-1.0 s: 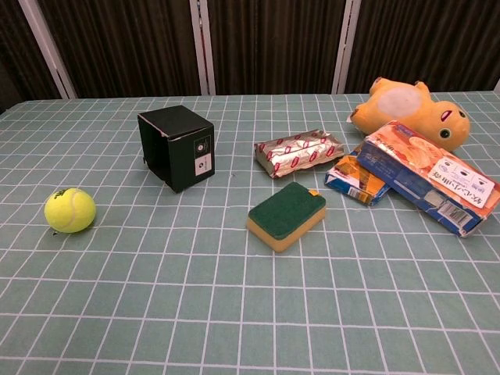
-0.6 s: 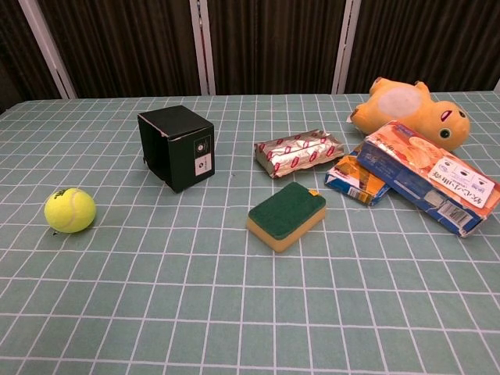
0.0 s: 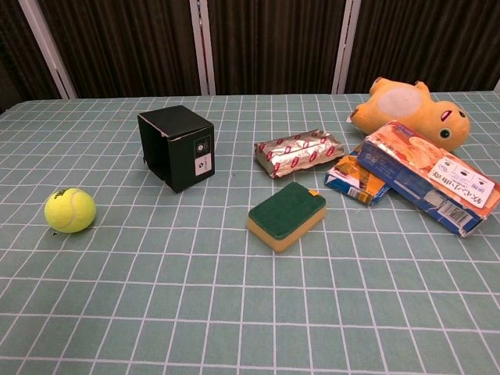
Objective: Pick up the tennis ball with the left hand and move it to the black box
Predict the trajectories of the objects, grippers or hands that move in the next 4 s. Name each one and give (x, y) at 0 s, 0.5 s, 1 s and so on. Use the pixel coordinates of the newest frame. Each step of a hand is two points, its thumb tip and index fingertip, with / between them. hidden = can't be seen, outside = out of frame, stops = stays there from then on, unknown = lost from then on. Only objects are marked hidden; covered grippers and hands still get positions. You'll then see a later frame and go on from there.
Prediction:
yellow tennis ball: (70, 210) (70, 210) (104, 202) (125, 194) (148, 184) (157, 177) (173, 155) (182, 152) (181, 152)
left robot hand: outside (7, 257)/(18, 244) (51, 246)/(60, 234) (74, 240)/(83, 228) (98, 223)/(112, 209) (114, 216)/(130, 202) (124, 209)/(162, 166) (130, 217)/(175, 165) (44, 234)/(105, 157)

